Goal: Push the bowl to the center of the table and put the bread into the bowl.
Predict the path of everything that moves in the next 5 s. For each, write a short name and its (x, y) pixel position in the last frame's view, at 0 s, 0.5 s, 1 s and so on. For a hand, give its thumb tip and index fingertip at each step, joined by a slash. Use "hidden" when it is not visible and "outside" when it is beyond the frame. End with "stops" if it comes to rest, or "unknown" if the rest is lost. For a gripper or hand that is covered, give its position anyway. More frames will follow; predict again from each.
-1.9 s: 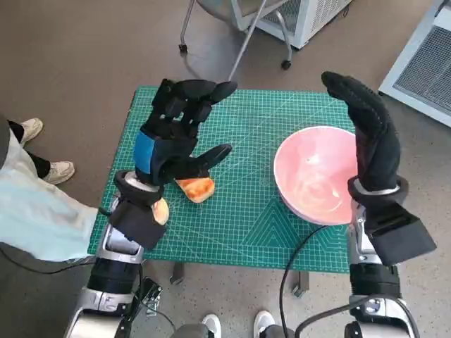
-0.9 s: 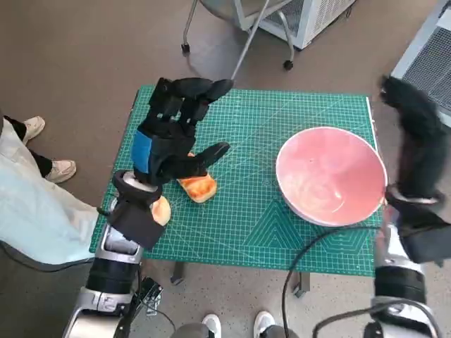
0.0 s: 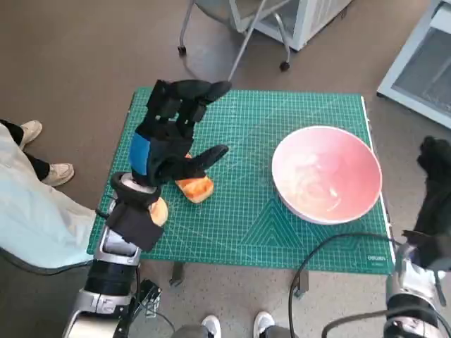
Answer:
pink bowl: (328, 175) (326, 175) (312, 174) (290, 168) (280, 165) (270, 162) stops
left robot hand: (226, 149)/(230, 85) (224, 148)/(227, 84) (217, 149)/(219, 85) (208, 153)/(209, 90) (200, 157)/(201, 95) (191, 161)/(193, 100) (175, 172)/(192, 116) (158, 185)/(192, 136) (151, 191)/(196, 148) (158, 187)/(205, 152) (163, 187)/(209, 160)
right robot hand: (450, 166)/(431, 139) (433, 166)/(402, 147) (403, 152)/(374, 139) (388, 137)/(357, 124) (382, 124)/(351, 113) (375, 111)/(345, 102) (384, 115)/(345, 92) (396, 122)/(347, 82) (402, 128)/(346, 80) (401, 133)/(345, 86) (401, 137)/(347, 91)

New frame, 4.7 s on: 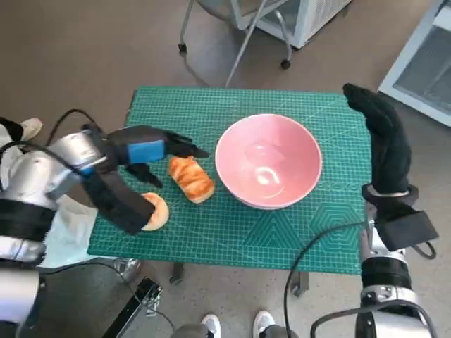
oblong bread roll: (192, 177) (192, 177) (192, 177) (193, 176) (190, 173) (175, 158) (165, 108) (206, 118) (248, 129) (268, 152) (266, 154)
left robot hand: (161, 185)/(208, 155) (164, 189)/(209, 163) (170, 187)/(210, 166) (176, 186)/(210, 168) (178, 183)/(207, 166) (163, 171)/(191, 149) (154, 123)/(179, 90) (193, 132)/(223, 103) (232, 142)/(268, 116) (253, 162)/(290, 144) (251, 165)/(288, 139)
right robot hand: (400, 134)/(345, 88) (401, 139)/(347, 92) (400, 141)/(347, 95) (398, 144)/(347, 98) (398, 146)/(348, 101) (399, 146)/(349, 100) (397, 146)/(347, 101) (397, 145)/(346, 101) (397, 144)/(346, 100) (400, 142)/(348, 97) (402, 144)/(351, 99)

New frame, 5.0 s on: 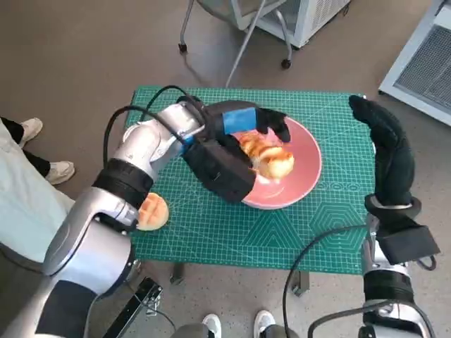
oblong bread roll: (266, 154) (281, 163) (276, 163) (273, 163) stops
round bread bun: (148, 211) (148, 211) (148, 211) (148, 211) (148, 211) (148, 211) (148, 211) (151, 204) (153, 197) (156, 190) (182, 133)
left robot hand: (251, 165)/(288, 139) (252, 164)/(296, 125) (210, 168)/(255, 125) (168, 178)/(212, 130) (133, 206)/(171, 154) (133, 223)/(169, 173) (137, 230)/(171, 187) (140, 222)/(173, 185) (143, 213)/(175, 184) (146, 204)/(177, 182) (173, 153)/(205, 124)
right robot hand: (402, 144)/(351, 99) (402, 144)/(350, 99) (400, 144)/(348, 99) (396, 144)/(345, 99) (389, 143)/(336, 100) (384, 142)/(330, 100) (385, 140)/(330, 98) (387, 141)/(332, 98) (390, 141)/(334, 97) (393, 142)/(336, 97) (394, 143)/(339, 98)

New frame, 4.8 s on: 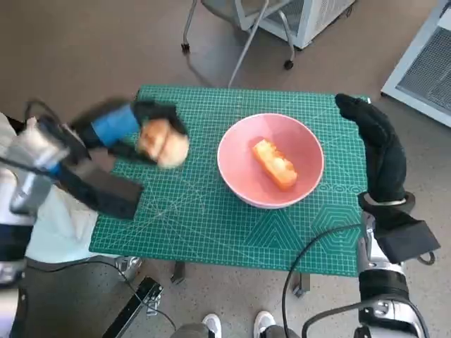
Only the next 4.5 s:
round bread bun: (163, 143) (211, 118) (263, 130) (259, 151) (255, 172) (251, 177) (247, 170) stops
left robot hand: (155, 163)/(186, 134) (201, 138)/(235, 110) (250, 148)/(289, 127) (251, 153)/(292, 130) (251, 158)/(294, 133) (252, 157)/(294, 127) (253, 150)/(291, 116) (242, 146)/(270, 100) (228, 146)/(245, 89) (225, 149)/(237, 89)
right robot hand: (393, 143)/(338, 98) (395, 143)/(340, 98) (398, 144)/(343, 98) (400, 144)/(345, 98) (402, 144)/(347, 98) (405, 142)/(349, 96) (408, 138)/(350, 92) (411, 131)/(349, 83) (413, 124)/(348, 76) (414, 123)/(347, 75)

